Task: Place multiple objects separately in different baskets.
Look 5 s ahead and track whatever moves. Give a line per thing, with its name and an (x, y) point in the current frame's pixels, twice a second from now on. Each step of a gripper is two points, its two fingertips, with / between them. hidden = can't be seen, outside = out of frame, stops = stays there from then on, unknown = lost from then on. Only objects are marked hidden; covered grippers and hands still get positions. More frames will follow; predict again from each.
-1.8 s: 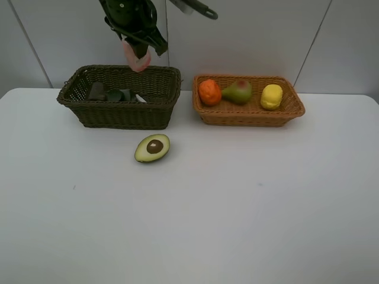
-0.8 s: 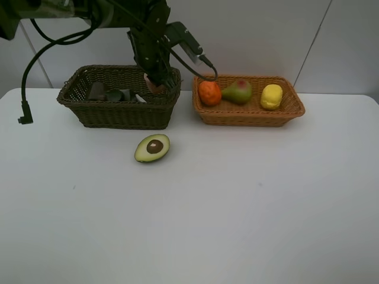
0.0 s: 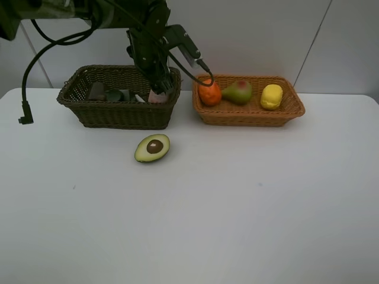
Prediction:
black robot gripper: (162, 94)/(152, 85) (163, 95)/(146, 81) (154, 94)/(135, 78) (147, 88)/(117, 70) (167, 107)/(136, 91) (169, 135)/(141, 115) (170, 155)/(146, 132) (171, 158)/(149, 135) (169, 161)/(149, 140) (167, 164)/(150, 145) (162, 164)/(151, 149)

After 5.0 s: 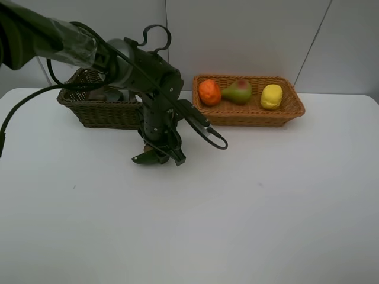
avocado half with pit: (150, 155) (147, 155) (152, 143) (166, 120) (208, 93) (238, 84) (244, 98) (244, 102) (243, 105) stops
black robot gripper: (162, 164)/(152, 149) (159, 164)/(149, 149) (165, 152)/(154, 138) (183, 129)/(169, 114) (220, 101)/(208, 88) (245, 93)/(236, 80) (248, 111)/(241, 95) (245, 114)/(240, 97) (242, 116)/(238, 100) (241, 115)/(235, 97) (240, 99)/(230, 86)

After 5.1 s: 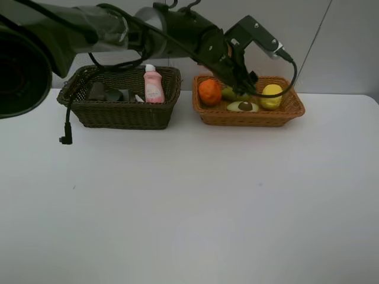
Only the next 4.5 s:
black robot gripper: (239, 96)/(229, 83) (194, 93)/(182, 81) (120, 117)/(98, 105) outside outside outside outside outside outside outside

